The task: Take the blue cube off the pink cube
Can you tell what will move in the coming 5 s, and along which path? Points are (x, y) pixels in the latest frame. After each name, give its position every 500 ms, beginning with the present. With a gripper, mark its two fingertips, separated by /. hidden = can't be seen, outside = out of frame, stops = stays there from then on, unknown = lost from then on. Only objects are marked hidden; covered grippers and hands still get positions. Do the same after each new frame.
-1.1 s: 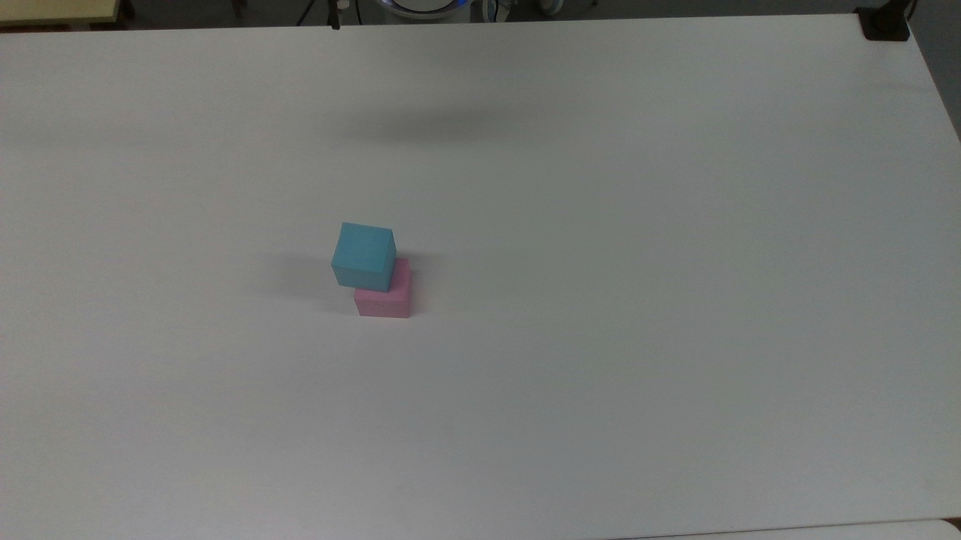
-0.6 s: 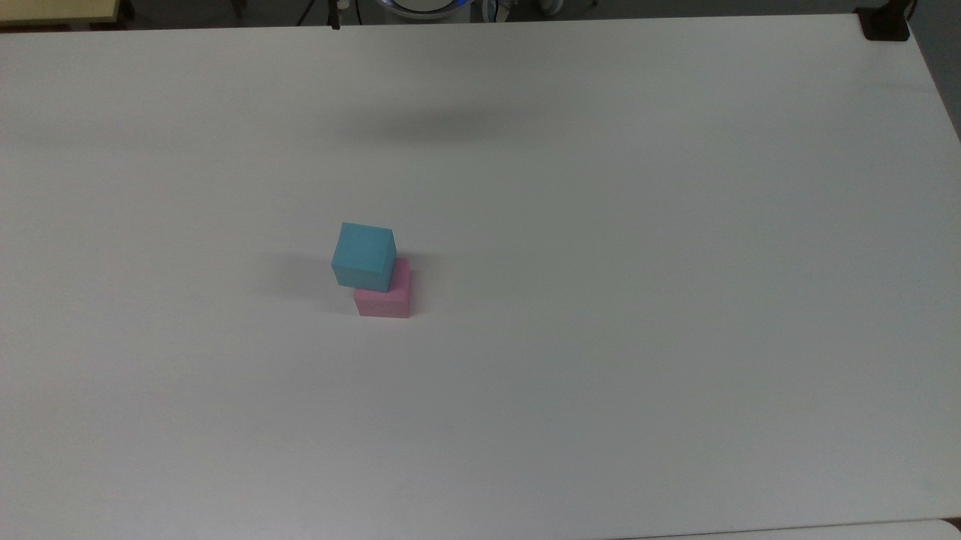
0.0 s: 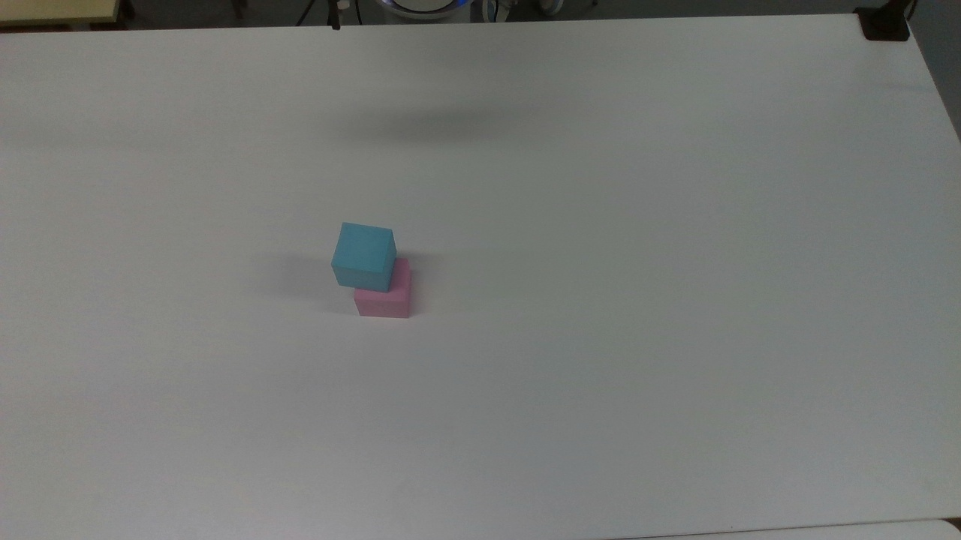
blue cube: (363, 256) (363, 256) (363, 256) (363, 256) (363, 256) (363, 257) (371, 254) (436, 237) (514, 237) (533, 253) (529, 261)
gripper: (248, 13)/(334, 23) (248, 21)/(336, 21) (255, 83)/(338, 74) (280, 173)/(355, 175) (325, 217)/(395, 227) (326, 227)/(392, 237) (344, 240)/(387, 250) (418, 217)/(463, 222) (505, 223)/(547, 227) (508, 246)/(552, 250) (500, 244)/(567, 253)

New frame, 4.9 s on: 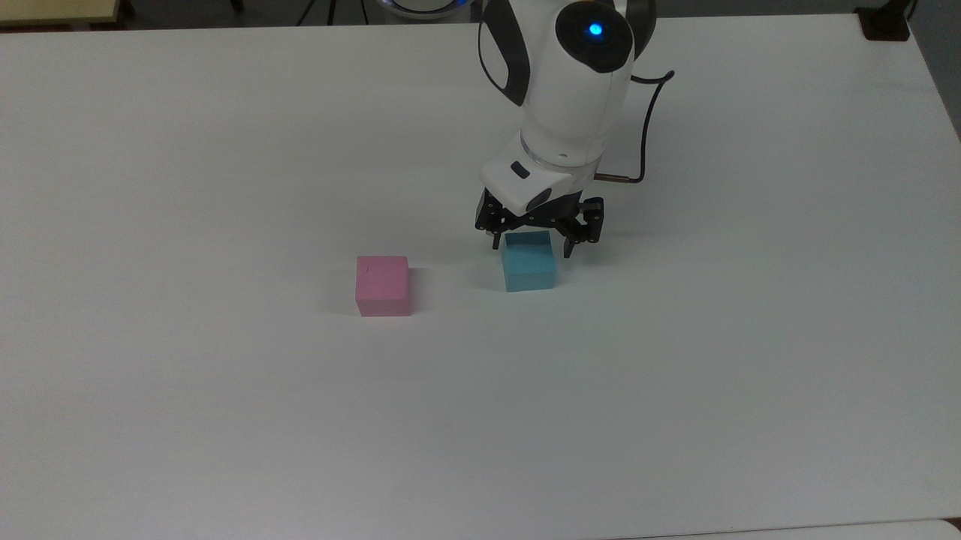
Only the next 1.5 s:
gripper: (500, 244)/(566, 253) (432, 171)/(508, 193) (298, 45)/(376, 79) (223, 34)/(312, 49)

